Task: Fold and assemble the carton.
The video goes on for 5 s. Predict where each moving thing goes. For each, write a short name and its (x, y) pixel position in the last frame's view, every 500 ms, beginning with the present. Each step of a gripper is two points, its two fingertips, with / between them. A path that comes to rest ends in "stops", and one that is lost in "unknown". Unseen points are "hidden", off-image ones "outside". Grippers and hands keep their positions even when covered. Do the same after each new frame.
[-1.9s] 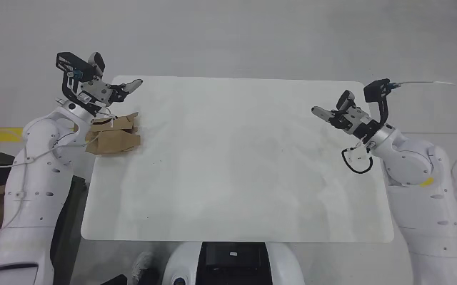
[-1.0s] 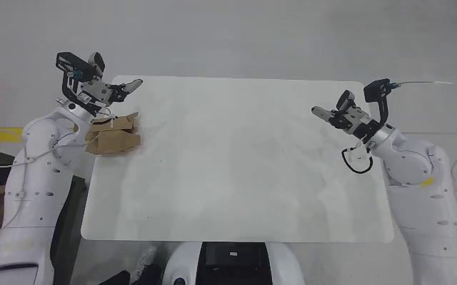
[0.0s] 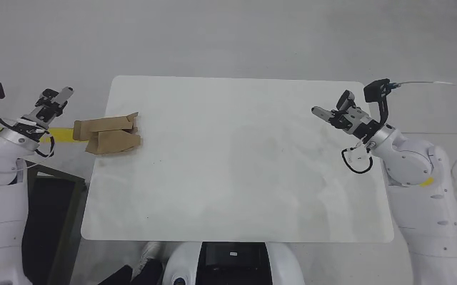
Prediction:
brown cardboard carton: (111, 134) (111, 134) (111, 134) (111, 134) (111, 131) (107, 117) (104, 103) (126, 82) (174, 82) (221, 118) (232, 136)
robot's left gripper: (58, 94)/(70, 89) (59, 95)/(69, 88) (46, 125)/(32, 98) (61, 147)/(55, 120) (85, 145)/(81, 121) (89, 125)/(88, 123) (77, 98)/(77, 98) (97, 66)/(97, 65) (150, 59)/(150, 59) (208, 93)/(208, 92) (228, 128)/(228, 127)

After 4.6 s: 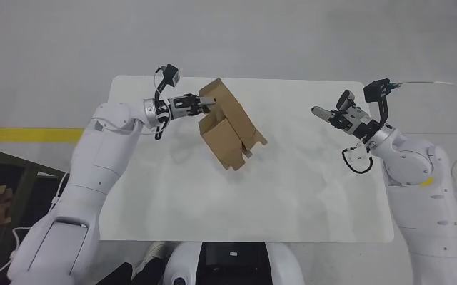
brown cardboard carton: (230, 127) (233, 138) (236, 149) (238, 160) (238, 168) (241, 176) (245, 176) (247, 170) (258, 142) (270, 128) (270, 130)
robot's left gripper: (216, 100)/(216, 100) (228, 127)/(228, 127) (228, 127)/(228, 127) (230, 133)/(230, 133) (234, 148)/(234, 148) (241, 145)/(241, 145) (246, 145)/(246, 145) (247, 146)/(247, 145) (229, 130)/(227, 115) (228, 129)/(228, 112) (229, 127)/(231, 109)
robot's right gripper: (312, 111)/(337, 95) (312, 111)/(337, 95) (312, 111)/(337, 95) (298, 126)/(314, 108) (278, 151)/(280, 136) (266, 172)/(261, 160) (256, 173)/(252, 165) (253, 167)/(253, 167) (267, 138)/(267, 139) (280, 121)/(280, 121) (281, 123)/(280, 123)

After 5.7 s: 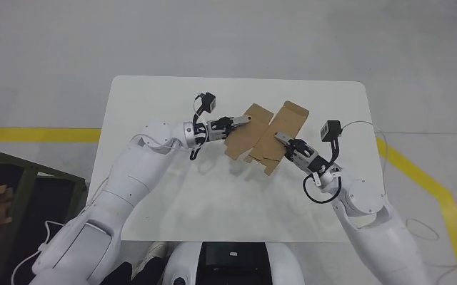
brown cardboard carton: (266, 135) (269, 134) (270, 134) (269, 137) (268, 139) (264, 156) (261, 171) (263, 176) (264, 182) stops
robot's left gripper: (245, 132)/(249, 118) (250, 131)/(253, 123) (251, 129)/(252, 126) (252, 131)/(253, 129) (251, 129)/(251, 129) (238, 151)/(238, 151) (239, 163)/(239, 163) (241, 165)/(241, 165) (243, 174)/(243, 174) stops
robot's right gripper: (275, 133)/(275, 133) (277, 132)/(277, 132) (281, 129)/(281, 130) (282, 129)/(282, 129) (295, 121)/(290, 133) (307, 141)/(298, 152) (310, 159)/(297, 163) (305, 166)/(293, 169) (299, 176)/(286, 178) (291, 183)/(283, 184) (283, 186)/(281, 187)

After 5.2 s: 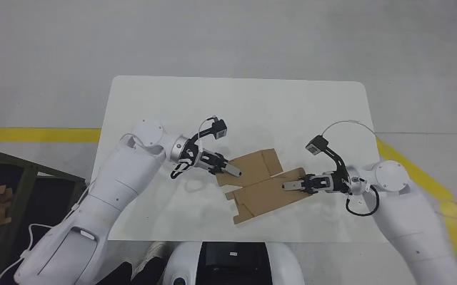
brown cardboard carton: (262, 185) (267, 176) (272, 170) (270, 171) (268, 171) (266, 172) (264, 173) (261, 173) (259, 173) (258, 179) (258, 184)
robot's left gripper: (241, 174)/(242, 174) (238, 172)/(239, 164) (238, 163)/(234, 147) (237, 162)/(232, 147) (240, 159)/(237, 141) (241, 160)/(240, 144) (243, 161)/(245, 155) (244, 161)/(244, 161) (245, 163)/(245, 163) (247, 173)/(247, 173) (250, 178)/(250, 178)
robot's right gripper: (282, 187)/(282, 187) (287, 180)/(287, 180) (291, 176)/(291, 176) (289, 178)/(289, 178) (286, 179)/(286, 179) (286, 179)/(286, 179) (286, 180)/(286, 180) (287, 179)/(287, 179) (314, 163)/(308, 164) (306, 177)/(288, 169) (297, 184)/(276, 177)

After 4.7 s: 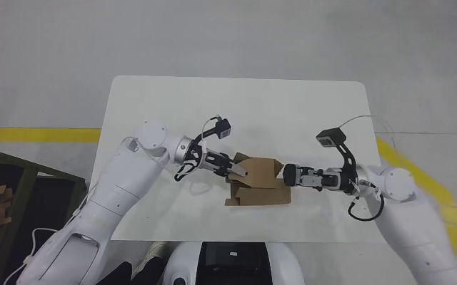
brown cardboard carton: (258, 182) (258, 185) (258, 185) (262, 183) (269, 183) (267, 184) (266, 182) (266, 181) (264, 182) stops
robot's left gripper: (248, 174)/(248, 174) (249, 178)/(249, 178) (249, 178)/(249, 178) (249, 178)/(249, 178) (250, 179)/(250, 179) (249, 178)/(249, 178) (244, 174)/(247, 167) (243, 172)/(242, 160) (253, 173)/(253, 162) (256, 175)/(260, 165) (258, 176)/(262, 166)
robot's right gripper: (303, 182)/(281, 174) (293, 184)/(272, 180) (286, 179)/(263, 180) (287, 173)/(262, 178) (271, 174)/(265, 176) (266, 178)/(265, 178) (266, 176)/(266, 176) (265, 175)/(265, 175) (261, 175)/(261, 175) stops

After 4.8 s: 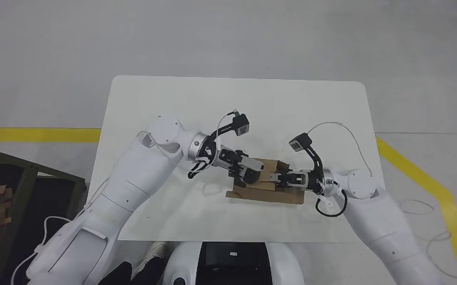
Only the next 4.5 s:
brown cardboard carton: (262, 182) (262, 182) (263, 182) (261, 185) (259, 188) (264, 179) (271, 163) (275, 153) (273, 148) (271, 147)
robot's left gripper: (257, 177)/(262, 167) (256, 171)/(256, 162) (246, 165)/(245, 153) (241, 160)/(240, 147) (245, 162)/(245, 150) (244, 161)/(245, 149) (248, 168)/(249, 156) (254, 174)/(256, 162) (255, 173)/(259, 160) (254, 171)/(257, 157)
robot's right gripper: (259, 176)/(259, 176) (261, 175)/(261, 175) (264, 171)/(264, 171) (259, 183)/(259, 183) (256, 187)/(256, 187) (262, 173)/(262, 173) (267, 156)/(267, 156) (271, 146)/(271, 146) (269, 146)/(269, 146) (261, 153)/(261, 153)

